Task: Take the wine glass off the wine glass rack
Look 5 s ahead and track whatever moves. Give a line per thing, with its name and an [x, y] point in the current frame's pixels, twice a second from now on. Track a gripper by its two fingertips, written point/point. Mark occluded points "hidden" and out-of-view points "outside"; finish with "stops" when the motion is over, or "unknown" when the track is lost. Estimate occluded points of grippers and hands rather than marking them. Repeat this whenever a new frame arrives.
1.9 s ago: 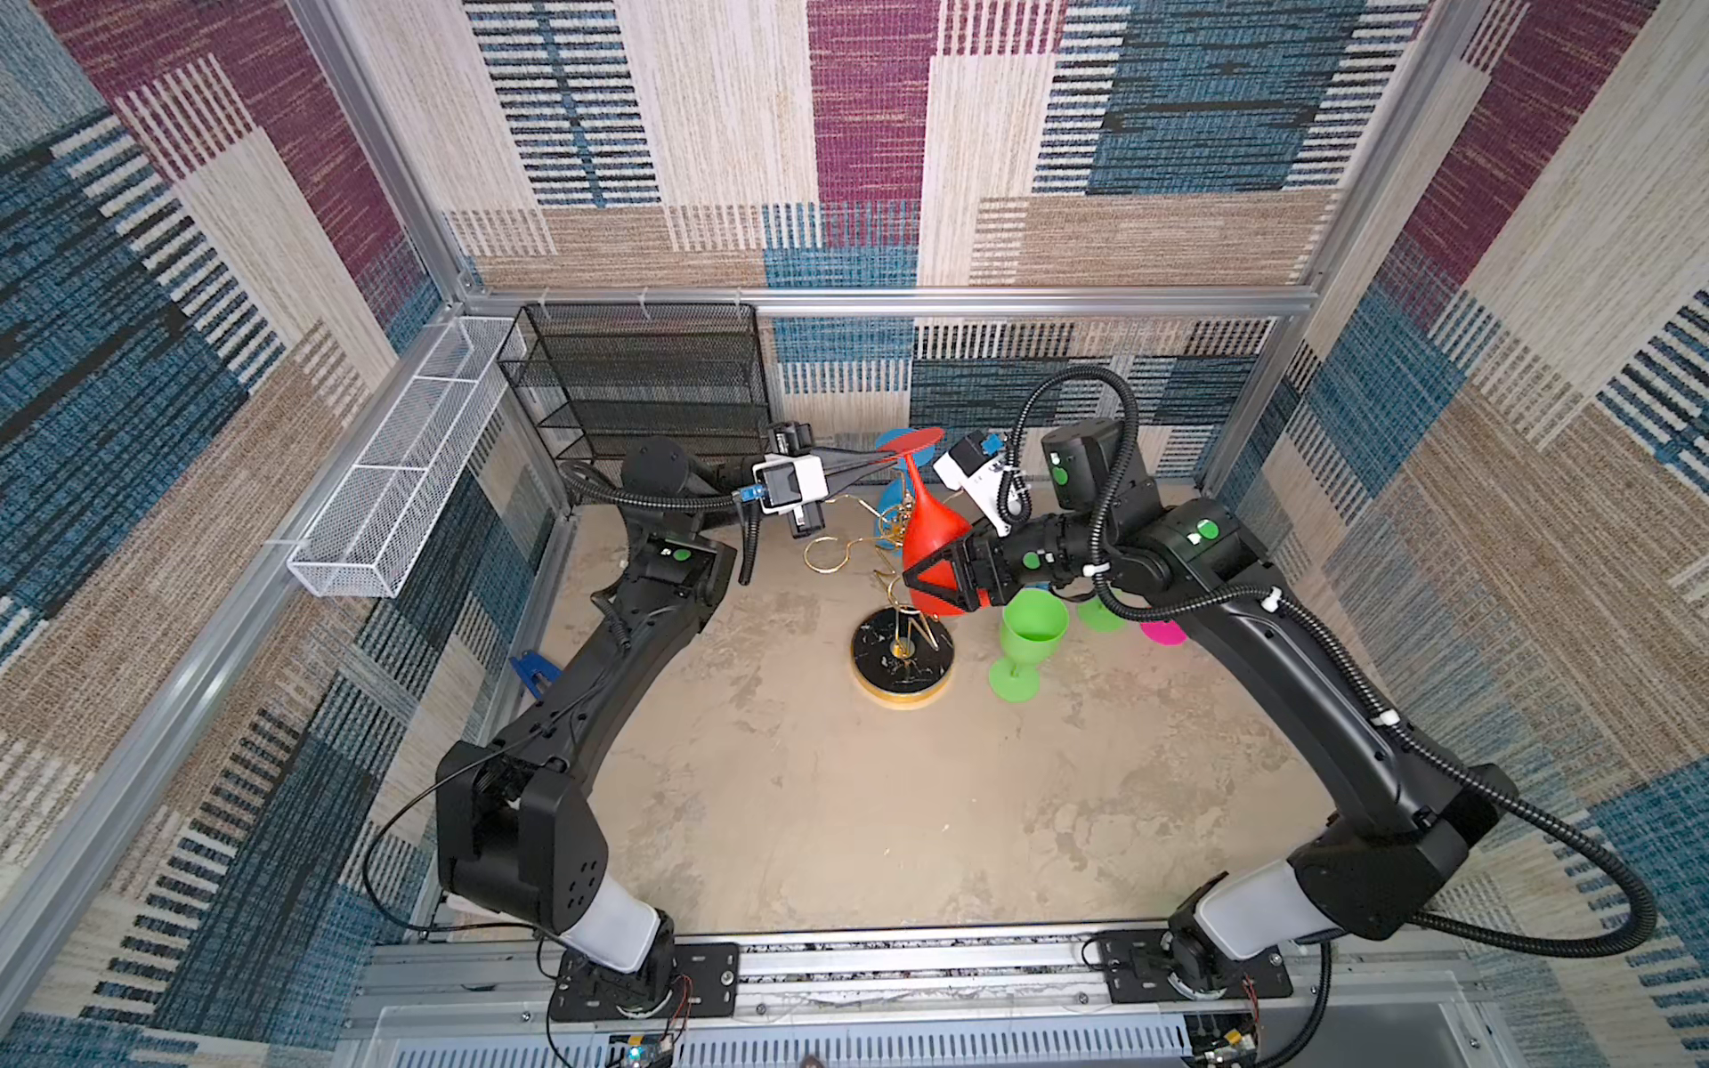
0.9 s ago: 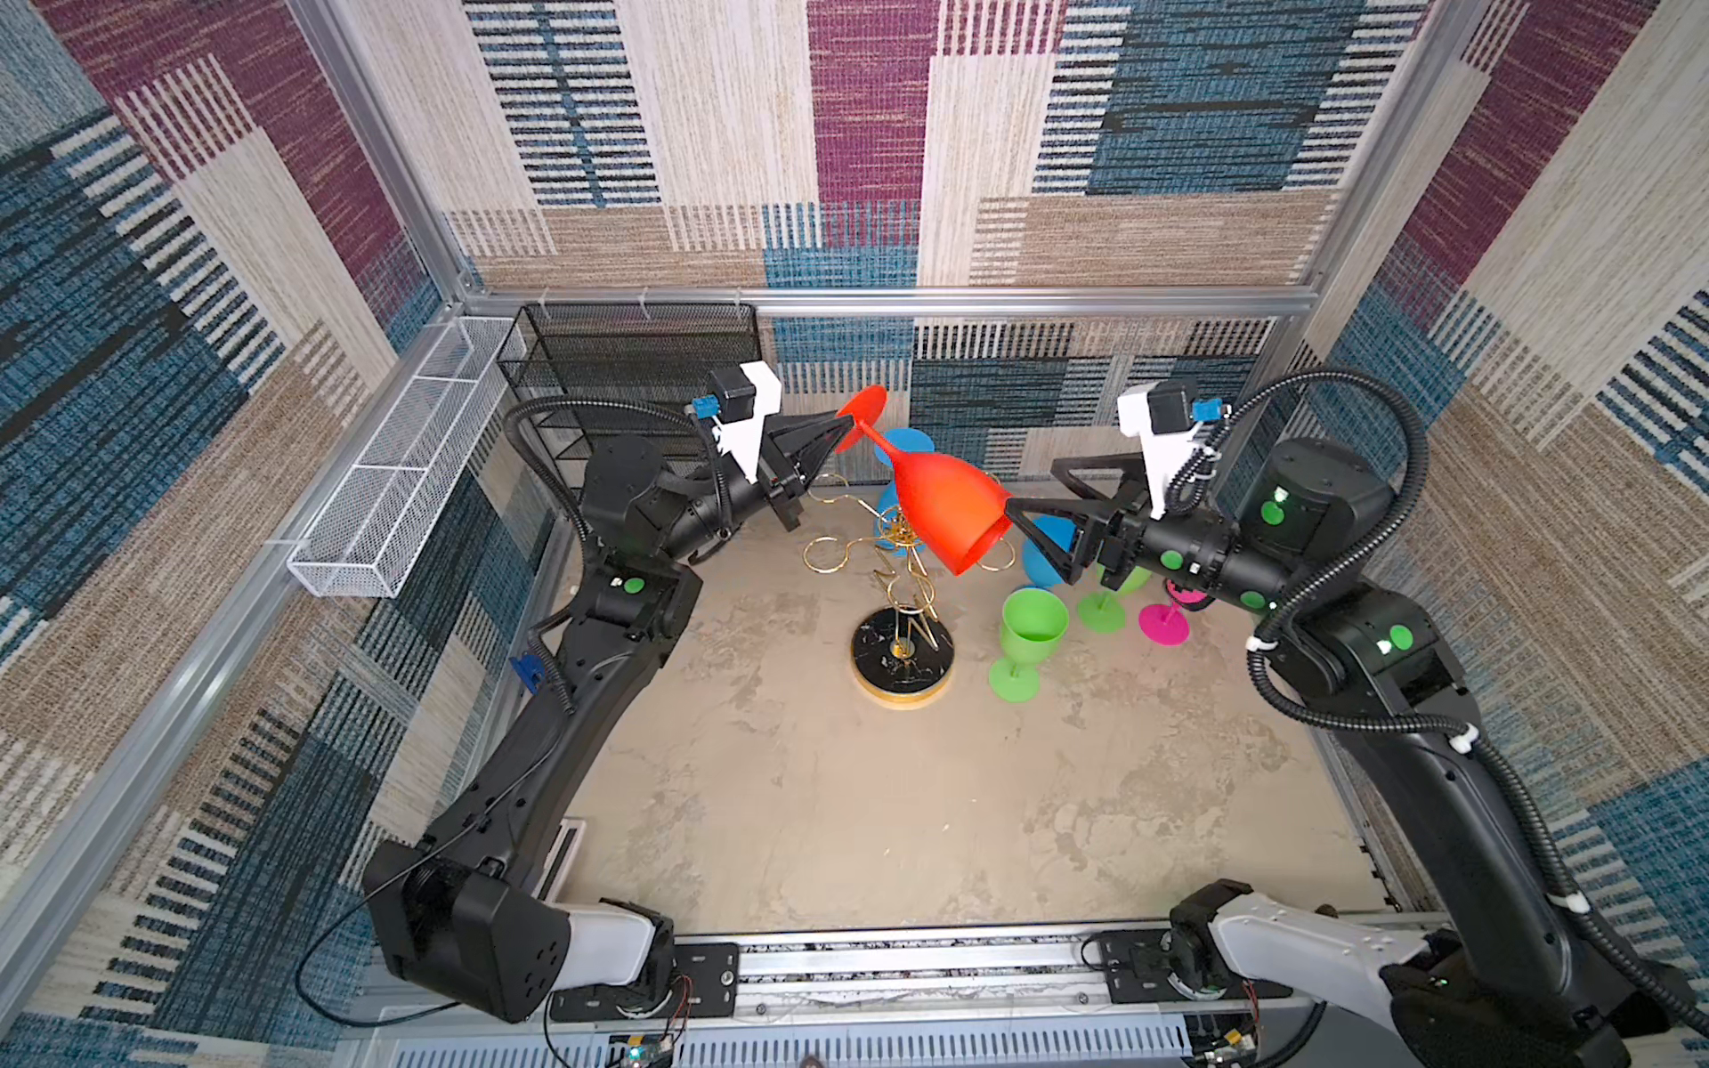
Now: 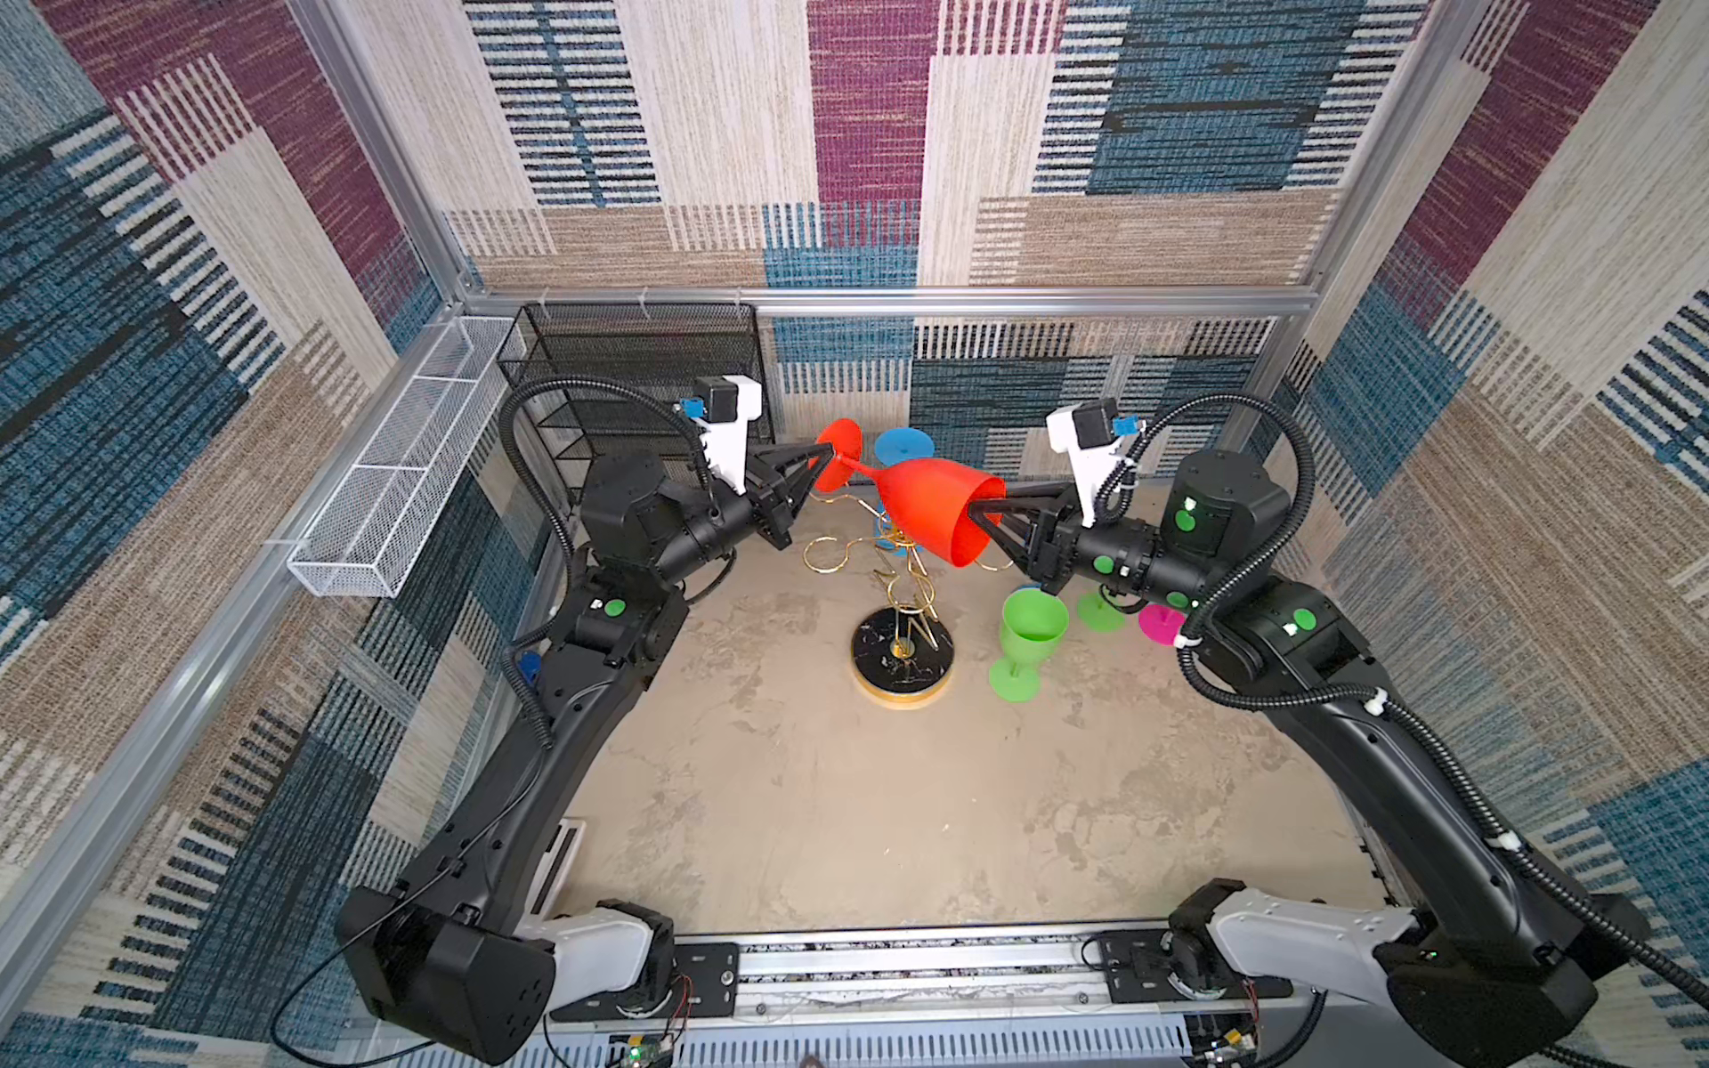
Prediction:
red wine glass: [916, 494] [905, 497] [905, 505] [915, 589] [924, 674] [939, 741] [974, 734] [986, 728] stops
robot's left gripper: [829, 447]/[830, 448] [814, 448]/[824, 453] [746, 465]/[784, 483] [655, 489]/[699, 491] [647, 494]/[690, 495] [649, 499]/[689, 501] [653, 505]/[692, 507] [655, 518]/[696, 519] stops
robot's right gripper: [969, 508]/[980, 500] [964, 499]/[966, 498] [970, 504]/[972, 503] [938, 554]/[939, 552] [922, 683]/[924, 681] [988, 732]/[991, 731] [1017, 732]/[1020, 731] [1024, 714]/[1027, 713] [1014, 708]/[1027, 704] [997, 630]/[1033, 623] [988, 582]/[1026, 576]

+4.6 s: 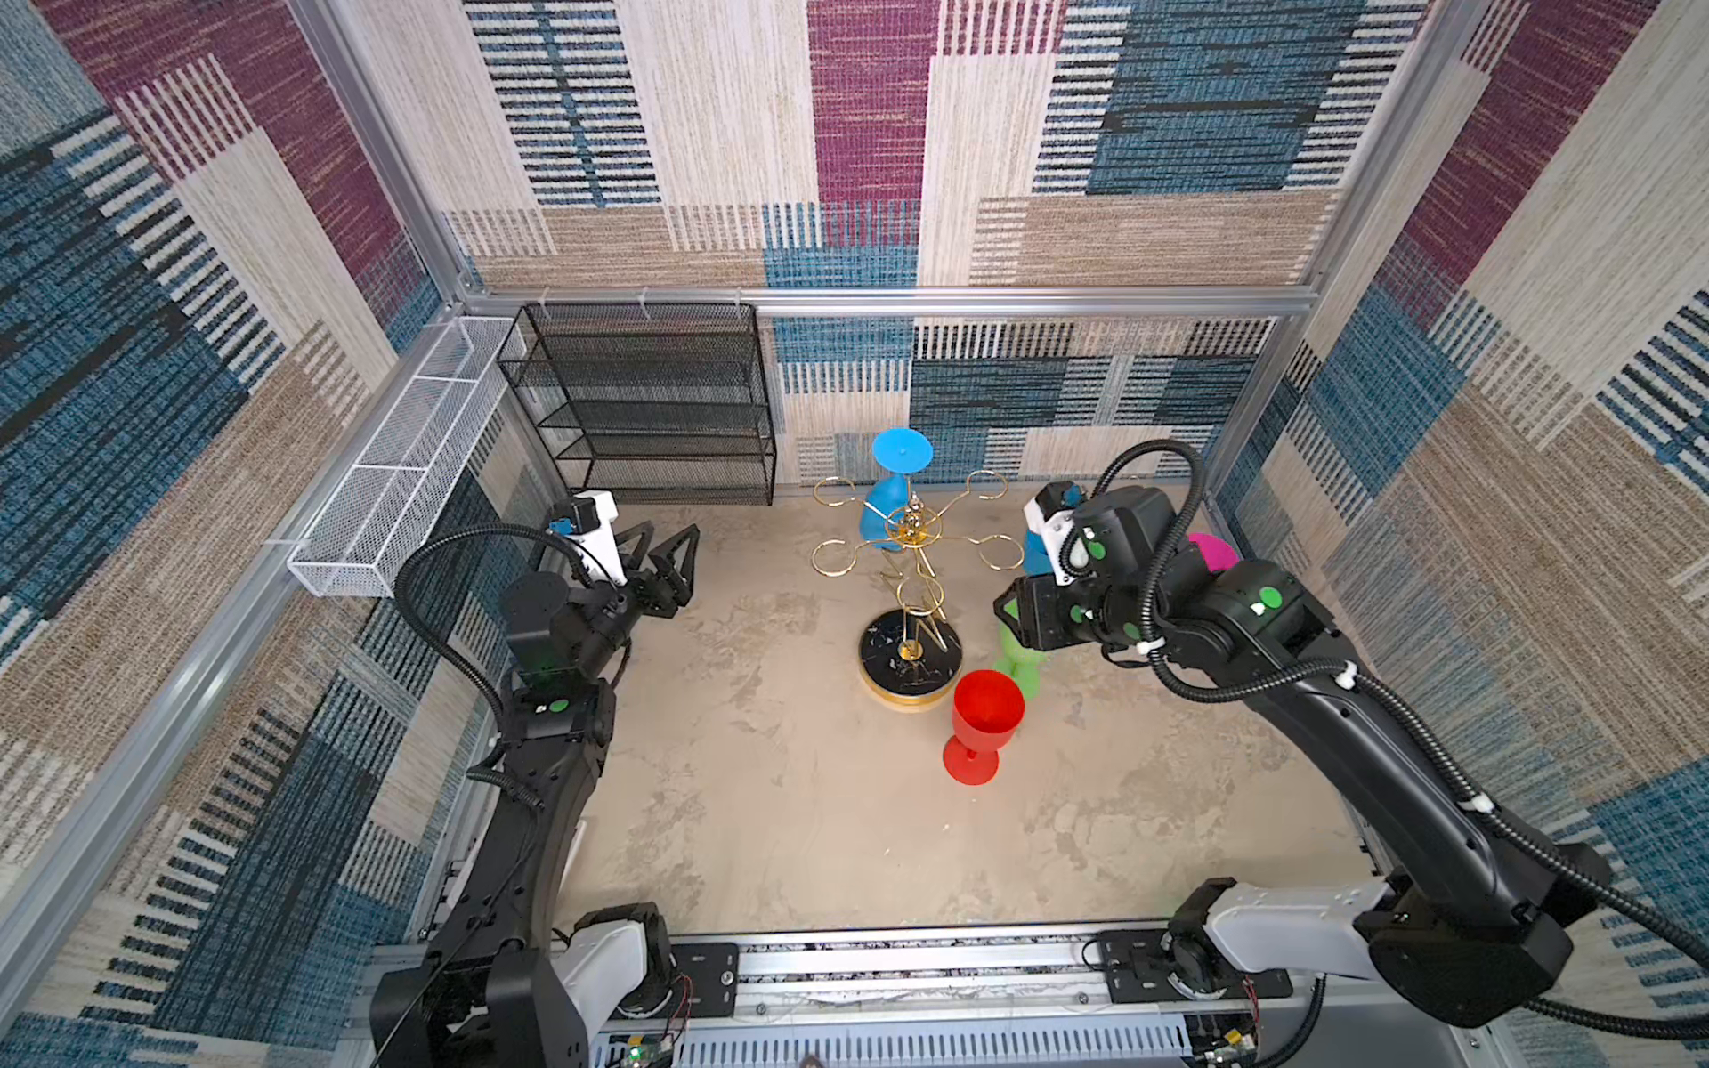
blue wine glass: [894, 494] [919, 502] [916, 502] [916, 502] [916, 502] [916, 502] [916, 502] [905, 502] [903, 494] [913, 478] [919, 465]
robot's right gripper: [996, 608]/[1033, 602] [987, 574]/[1025, 568] [1006, 474]/[1038, 473] [992, 437]/[1015, 438] [963, 434]/[977, 435] [952, 437]/[962, 439] [935, 447]/[943, 449] [934, 448]/[939, 450] [936, 445]/[938, 446] [937, 439]/[937, 439] [940, 424]/[940, 425]

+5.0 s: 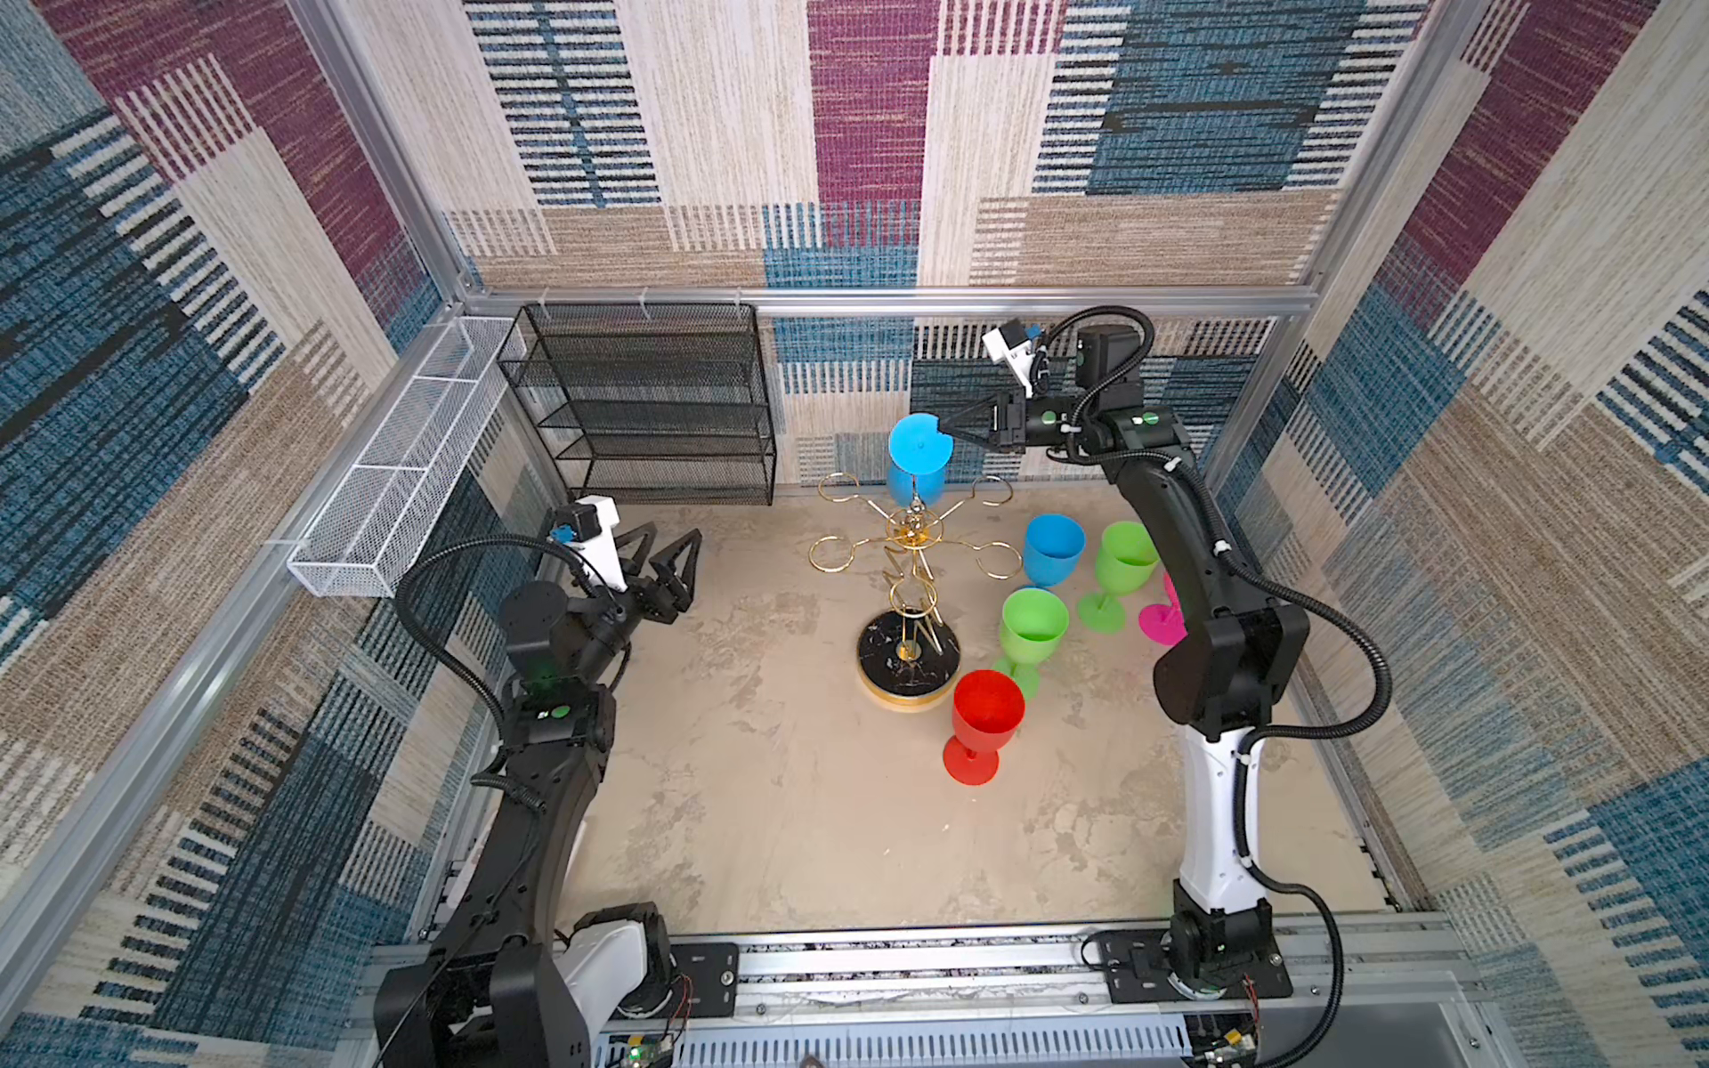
blue wine glass: [919, 465] [916, 467] [921, 473] [927, 480] [932, 486] [951, 473] [979, 433] [993, 398] [999, 390] [991, 395] [980, 402]
robot's left gripper: [654, 527]/[696, 533] [652, 523]/[695, 531] [652, 524]/[695, 531] [652, 523]/[695, 531] [652, 523]/[695, 531] [651, 523]/[695, 530] [655, 483]/[689, 490] [800, 437]/[815, 452] [892, 420]/[899, 428] [954, 408]/[959, 416] [972, 409]/[975, 413]
robot's right gripper: [940, 424]/[940, 425] [937, 430]/[937, 430] [937, 438]/[937, 438] [940, 447]/[940, 448] [948, 448]/[949, 448] [967, 439]/[967, 440] [997, 400]/[998, 400] [1016, 369]/[1018, 369] [1025, 368]/[1026, 368] [1019, 372]/[1019, 372] [1000, 382]/[1001, 382]

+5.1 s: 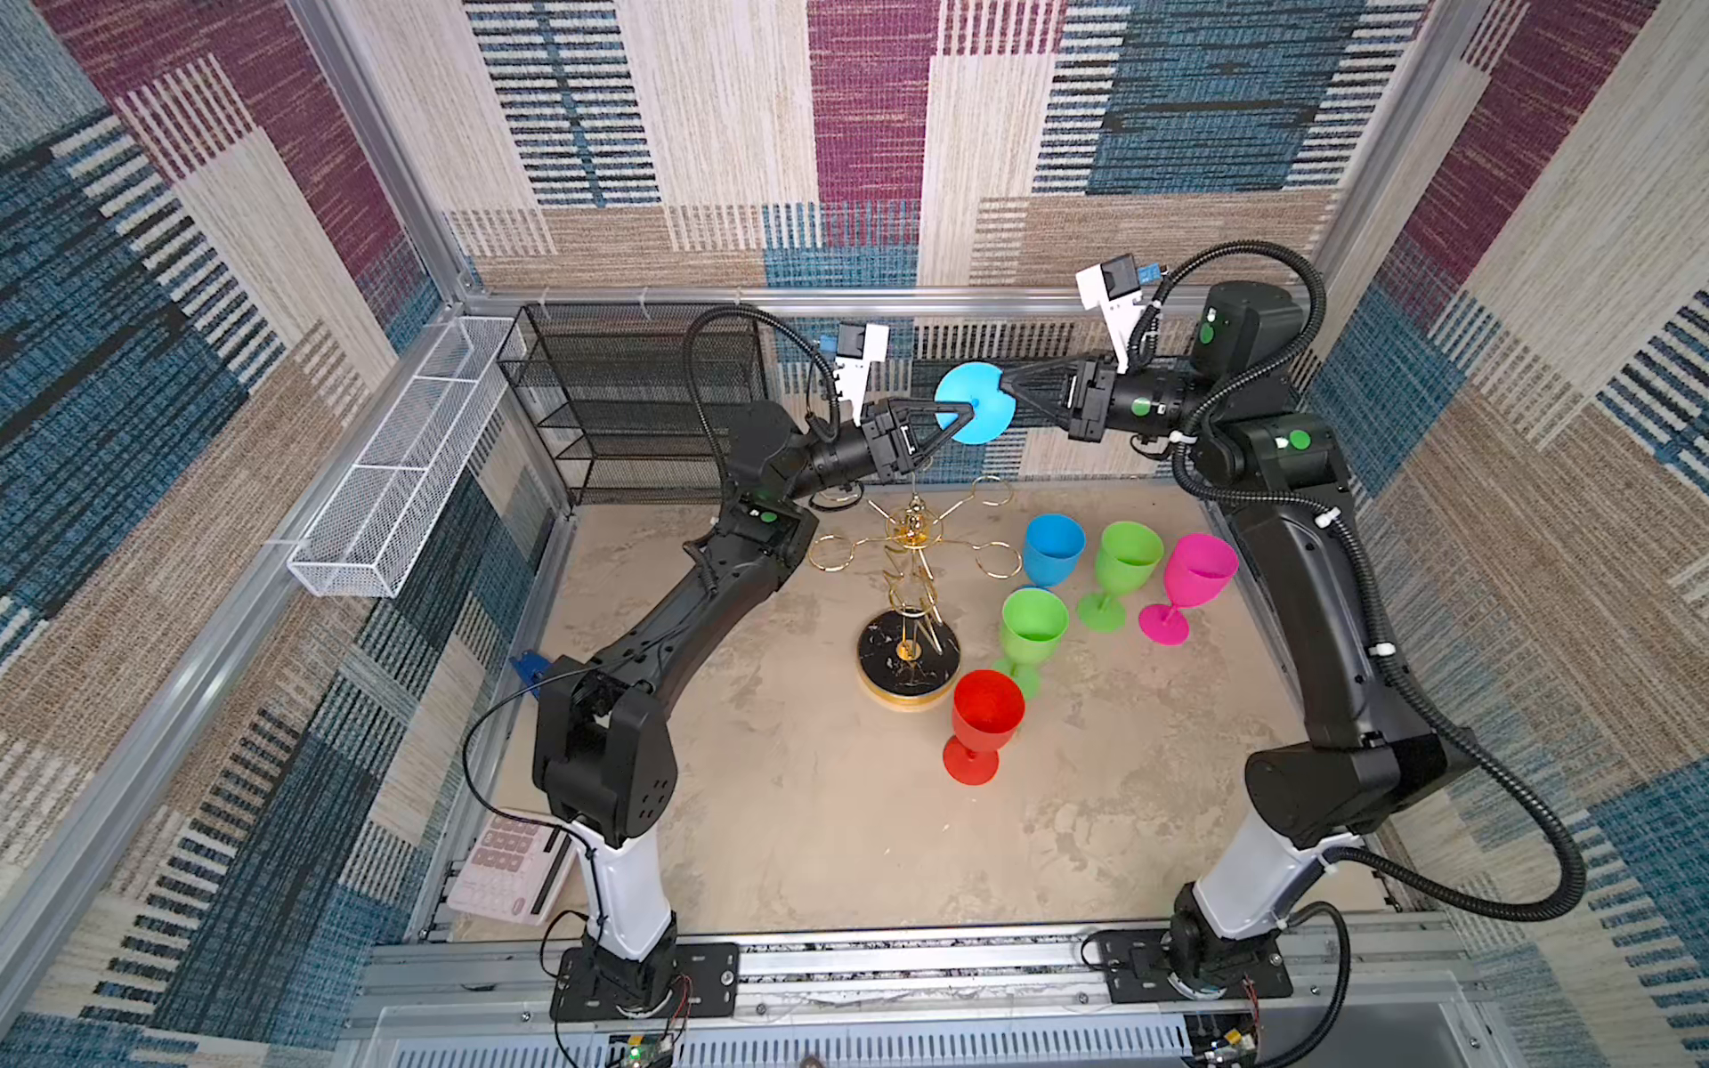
blue wine glass: [977, 403] [980, 398] [936, 395] [925, 430] [904, 450] [891, 454] [893, 438] [893, 458] [885, 508] [877, 559] [869, 571]
robot's left gripper: [972, 409]/[974, 411] [968, 408]/[968, 408] [915, 397]/[914, 397] [894, 425]/[893, 424] [874, 443]/[874, 442] [861, 448]/[860, 447] [851, 444]/[850, 442] [806, 462]/[804, 462] [754, 520]/[780, 549] [765, 530]/[789, 566] [779, 517]/[799, 552]
robot's right gripper: [999, 382]/[1000, 382] [993, 398]/[1008, 386] [1028, 460]/[1081, 407] [935, 480]/[993, 410] [889, 485]/[941, 414] [867, 480]/[914, 415] [866, 482]/[899, 430] [878, 460]/[915, 410] [858, 547]/[894, 502] [857, 606]/[892, 567] [848, 614]/[882, 575]

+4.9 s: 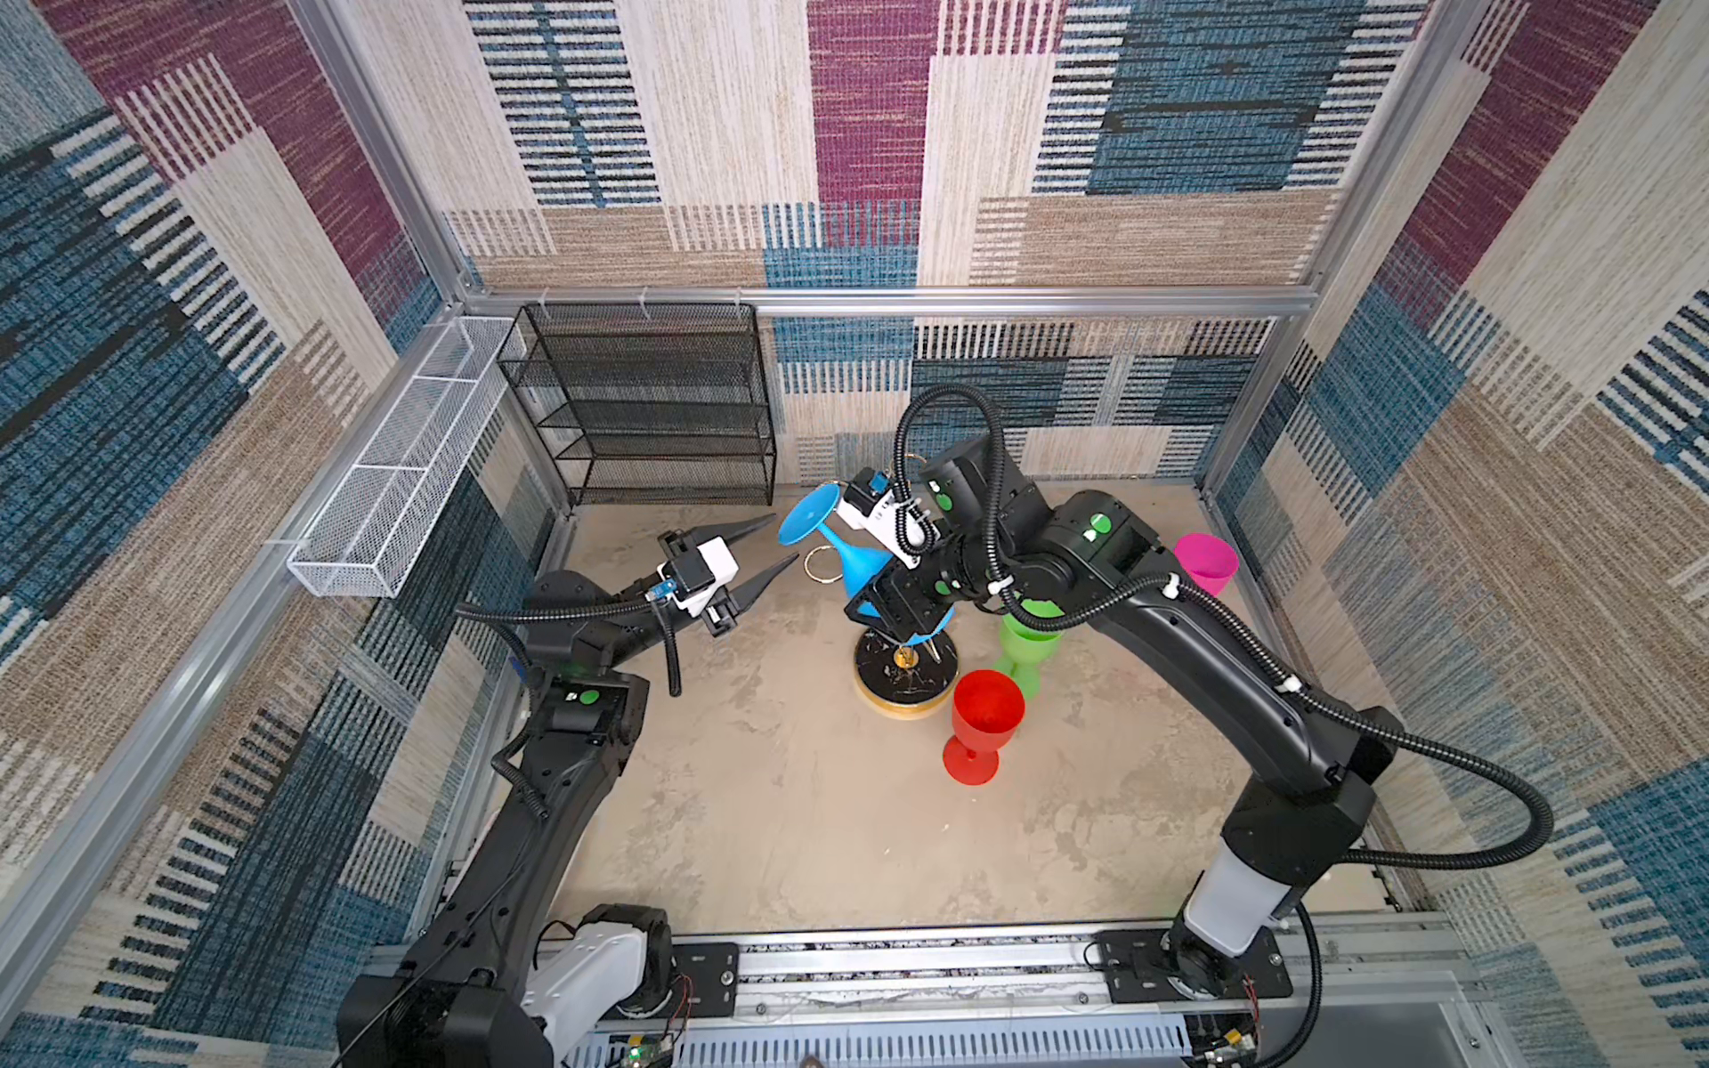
blue wine glass: [871, 571] [862, 570] [859, 558] [856, 520] [852, 500] [852, 490] [863, 480] [916, 452] [1060, 422] [1138, 528] [1138, 583]
robot's left gripper: [776, 517]/[796, 553] [799, 520]/[810, 542] [795, 500]/[796, 502] [776, 467]/[777, 470] [766, 451]/[767, 453] [766, 452]/[768, 454] [777, 449]/[779, 450] [768, 438]/[798, 464] [728, 426]/[780, 460] [689, 453]/[748, 478] [671, 475]/[731, 496]
robot's right gripper: [849, 613]/[883, 574] [843, 613]/[877, 575] [838, 601]/[879, 555] [903, 530]/[959, 478] [949, 497]/[987, 467] [915, 490]/[943, 470] [915, 473]/[918, 472] [957, 455]/[960, 453] [1143, 419]/[1146, 419] [1208, 545]/[1212, 545] [1184, 583]/[1188, 583]

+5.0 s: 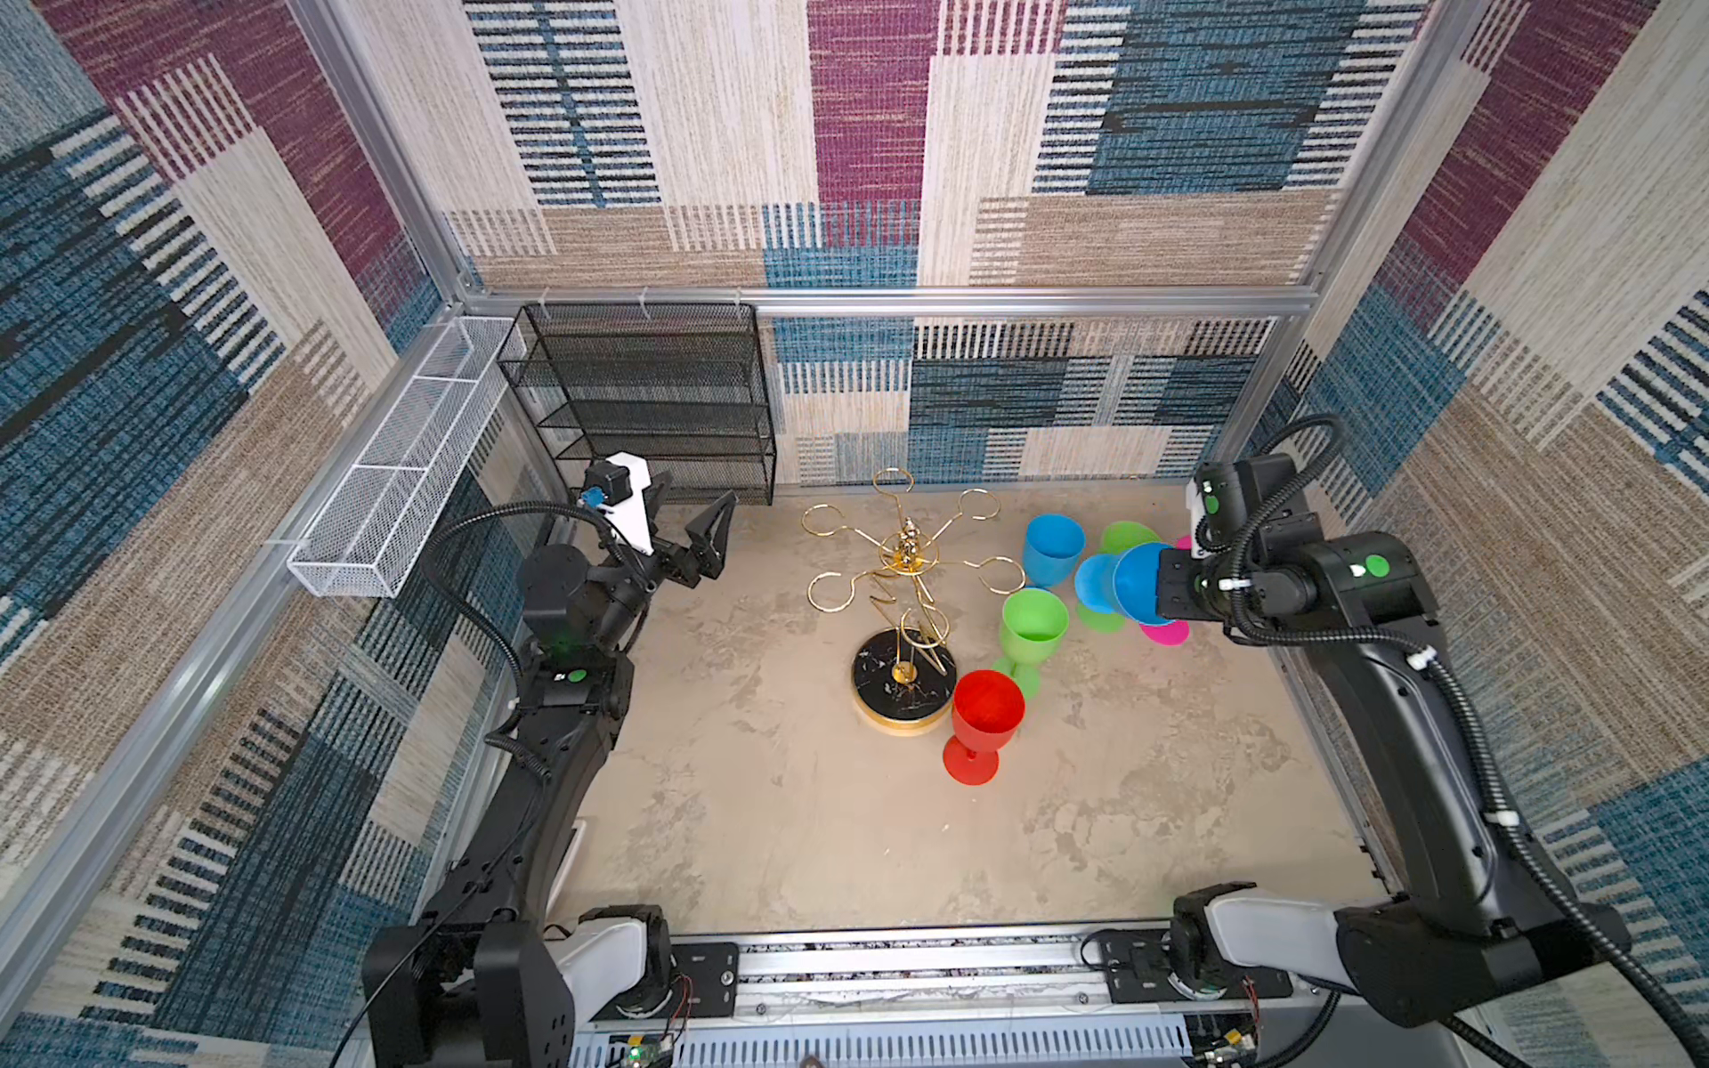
blue wine glass: [1135, 585] [1111, 619] [1095, 638] [1084, 622] [1074, 603] [1064, 588] [1054, 577] [1052, 577] [1050, 578] [1053, 590] [1056, 601]
robot's right gripper: [1180, 586]/[1183, 586] [1148, 620]/[1152, 620] [1131, 636]/[1134, 637] [1120, 614]/[1123, 614] [1107, 594]/[1110, 594] [1094, 582]/[1097, 582] [1085, 568]/[1091, 568] [1068, 540]/[1095, 540] [1071, 553]/[1080, 553] [1079, 544]/[1081, 544] [1093, 570]/[1095, 570]

